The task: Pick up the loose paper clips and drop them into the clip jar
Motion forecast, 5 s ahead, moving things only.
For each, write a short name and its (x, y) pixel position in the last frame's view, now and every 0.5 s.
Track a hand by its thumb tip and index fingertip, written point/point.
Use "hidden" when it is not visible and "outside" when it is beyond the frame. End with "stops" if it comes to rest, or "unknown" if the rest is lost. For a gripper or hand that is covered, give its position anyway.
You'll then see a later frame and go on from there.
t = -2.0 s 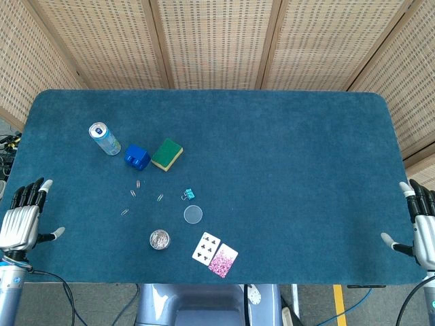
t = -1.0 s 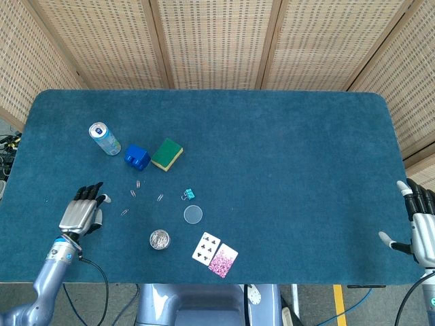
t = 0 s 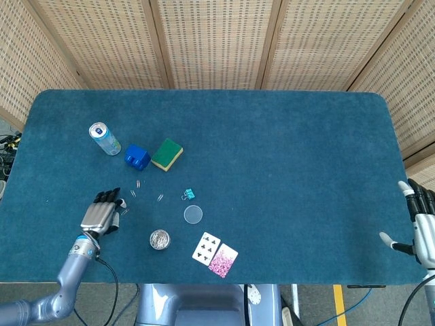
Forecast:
silver paper clip: (124, 212) hidden (125, 214) (125, 214) (125, 214) (125, 214) (125, 215) (124, 215) (126, 217) (142, 226) (151, 234)
left robot hand: (117, 213)/(125, 206) (123, 221)/(132, 215) (121, 224)/(125, 210) (121, 220)/(123, 208) (122, 217)/(123, 210) (122, 216)/(123, 211) (124, 217)/(125, 213) (124, 217)/(124, 214) (126, 218)/(126, 216) (142, 226)/(142, 224) (151, 235)/(152, 232)

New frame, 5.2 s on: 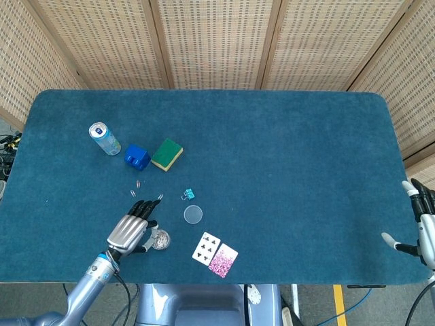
left robot hand: (154, 238)/(154, 236) (152, 236)/(162, 208) (136, 219)/(144, 200) (126, 201)/(133, 191) (132, 195)/(136, 188) (131, 194)/(135, 187) (130, 197)/(134, 189) (128, 199)/(132, 191) (127, 200)/(131, 193) (130, 199)/(132, 194) (133, 198)/(135, 194)

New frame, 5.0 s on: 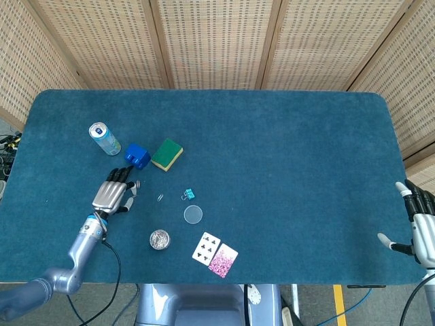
silver paper clip: (134, 196) (136, 197) (137, 199) (142, 198) (151, 221) (156, 239) stops
left robot hand: (133, 198)/(135, 194) (134, 198)/(136, 195) (137, 200)/(138, 198) (141, 199)/(143, 197) (150, 222)/(152, 220) (154, 242)/(159, 234) (153, 235)/(164, 221) (151, 211)/(161, 206) (154, 196)/(162, 194) (155, 195)/(163, 190) (154, 198)/(161, 194)

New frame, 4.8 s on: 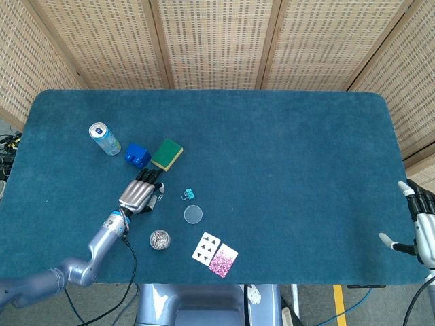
left robot hand: (156, 196)/(163, 192) (151, 202)/(159, 197) (152, 207)/(160, 202) (155, 204)/(163, 192) (161, 206)/(167, 196) (161, 208)/(167, 198) (161, 209)/(166, 200) (160, 206)/(164, 199) (160, 206)/(162, 200) (159, 206)/(158, 204) (157, 205)/(155, 203)

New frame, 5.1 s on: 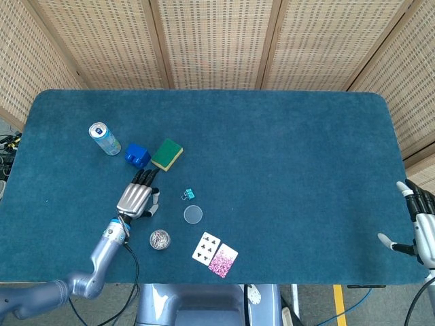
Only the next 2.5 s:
silver paper clip: (156, 204) (151, 215) (151, 236) (155, 238) (159, 239) (159, 239)
left robot hand: (157, 205)/(155, 203) (152, 216)/(151, 214) (151, 237)/(150, 234) (154, 239)/(157, 232) (148, 237)/(161, 207) (138, 231)/(150, 187)

